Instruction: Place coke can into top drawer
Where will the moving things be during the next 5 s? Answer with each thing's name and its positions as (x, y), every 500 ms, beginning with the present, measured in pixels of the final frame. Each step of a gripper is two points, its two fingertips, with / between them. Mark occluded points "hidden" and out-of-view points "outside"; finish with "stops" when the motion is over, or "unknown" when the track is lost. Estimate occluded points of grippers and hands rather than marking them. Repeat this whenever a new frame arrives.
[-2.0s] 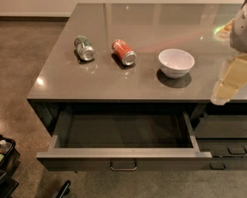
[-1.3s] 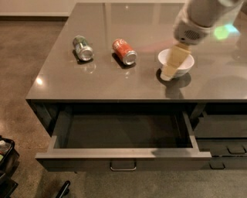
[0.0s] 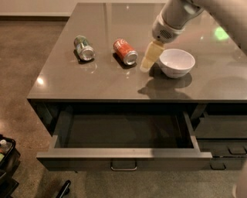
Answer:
red coke can: (125, 52) (125, 52) (125, 52) (125, 52) (125, 52) (124, 52) (120, 50) (118, 49) (120, 47) (125, 46) (129, 45)
robot gripper: (144, 70)/(157, 28) (136, 59)/(150, 21) (135, 57)/(148, 21) (132, 58)/(147, 23) (124, 59)/(139, 27) (116, 60)/(131, 32) (115, 60)/(125, 42) (117, 57)/(123, 44) (121, 56)/(126, 44) (126, 54)/(131, 42) (131, 53)/(136, 41)

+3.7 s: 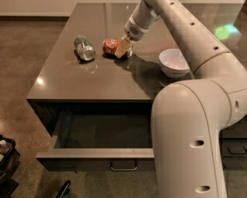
red coke can: (117, 48) (122, 47) (126, 46) (129, 48) (128, 57) (131, 66) (141, 72) (147, 100) (154, 121) (160, 131) (164, 126)
robot gripper: (117, 56)/(122, 44) (123, 55)/(127, 43) (128, 54)/(132, 42) (131, 56)/(136, 44) (130, 65)/(135, 52) (132, 74)/(137, 60) (140, 80)/(145, 66) (145, 108)/(148, 95) (150, 128)/(153, 115) (154, 138)/(156, 126) (157, 132)/(159, 121)

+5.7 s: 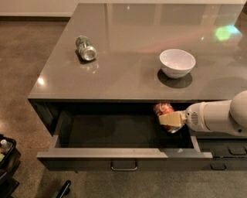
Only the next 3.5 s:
red coke can: (168, 117) (167, 117) (166, 117) (166, 119) (165, 121) (163, 123) stops
robot gripper: (160, 120)/(161, 111) (159, 120)/(161, 111) (158, 120)/(160, 111) (158, 122)/(160, 113) (157, 124)/(159, 115) (156, 125)/(157, 117) stops

